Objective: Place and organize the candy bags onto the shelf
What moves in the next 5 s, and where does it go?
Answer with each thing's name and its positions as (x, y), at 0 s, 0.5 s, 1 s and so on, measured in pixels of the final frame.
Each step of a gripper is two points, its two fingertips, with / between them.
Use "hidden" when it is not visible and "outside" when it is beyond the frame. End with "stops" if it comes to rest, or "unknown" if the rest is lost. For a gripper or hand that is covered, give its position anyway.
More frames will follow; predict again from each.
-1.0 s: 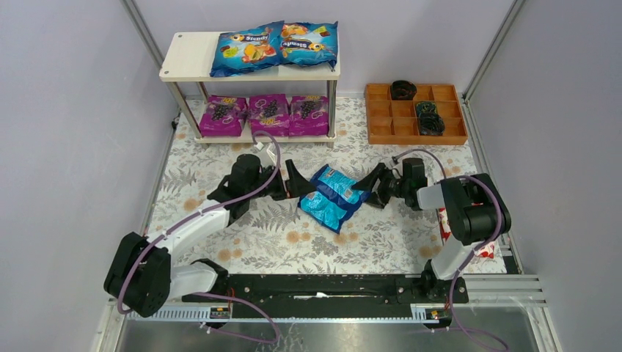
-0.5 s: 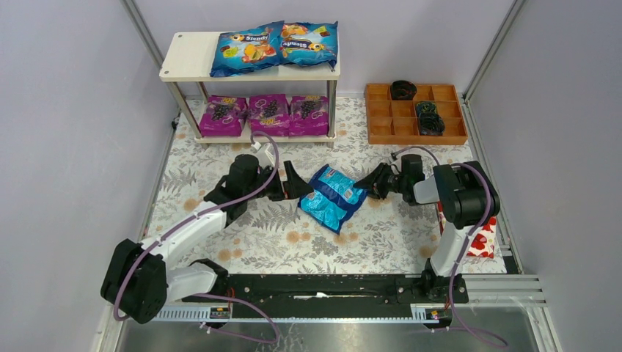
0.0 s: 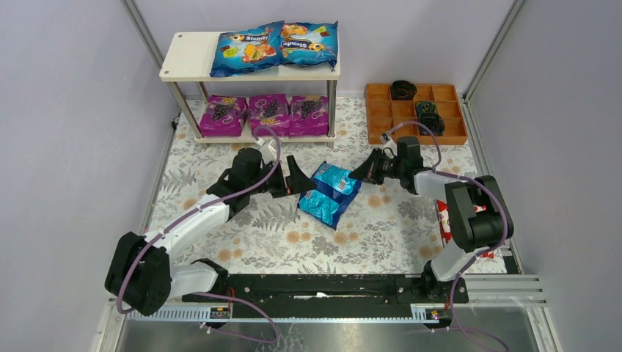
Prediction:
blue candy bag: (329, 194) (322, 194) (314, 193) (309, 202) (317, 206) (328, 211) (325, 210) (314, 208) (287, 190) (227, 141) (177, 85)
robot's left gripper: (299, 189)/(316, 185) (284, 181)/(299, 171) (262, 187)/(271, 169) (278, 208)/(280, 182) (313, 213)/(314, 189) (321, 218)/(324, 199) (319, 215)/(324, 208) (309, 204)/(314, 200) (288, 186)/(295, 183) (226, 144)/(233, 139) (163, 65)/(170, 57)
robot's right gripper: (349, 175)/(349, 175) (339, 153)/(339, 153) (308, 192)/(308, 192) (321, 210)/(321, 210) (328, 218)/(328, 218) (338, 228)/(338, 228) (337, 231)/(337, 218) (337, 222)/(346, 192) stops

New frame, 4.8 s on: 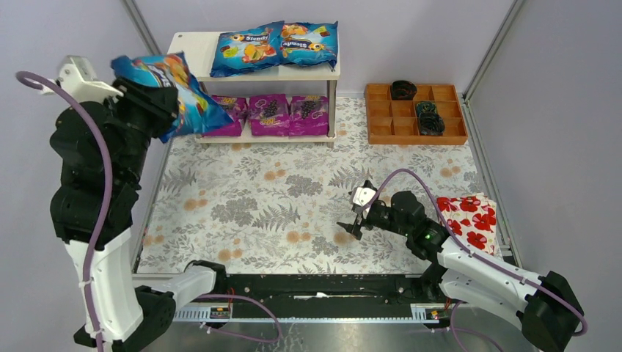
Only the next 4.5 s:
blue candy bag: (172, 96) (186, 62) (191, 52) stops
robot's left gripper: (169, 91)/(177, 85) (180, 46)/(183, 37) (177, 47)/(176, 39) (189, 48)/(187, 39) (192, 62)/(190, 32) (189, 78)/(191, 48) (176, 75)/(178, 60) (175, 76)/(181, 50) (239, 101)/(261, 94) (225, 92)/(251, 116)
robot's right gripper: (337, 221)/(348, 193) (338, 221)/(349, 193) (337, 224)/(348, 195) (337, 225)/(348, 197) (337, 225)/(347, 197) (337, 224)/(347, 195) (336, 225)/(346, 197) (336, 226)/(347, 198) (347, 171)/(374, 157) (417, 137)/(450, 126)

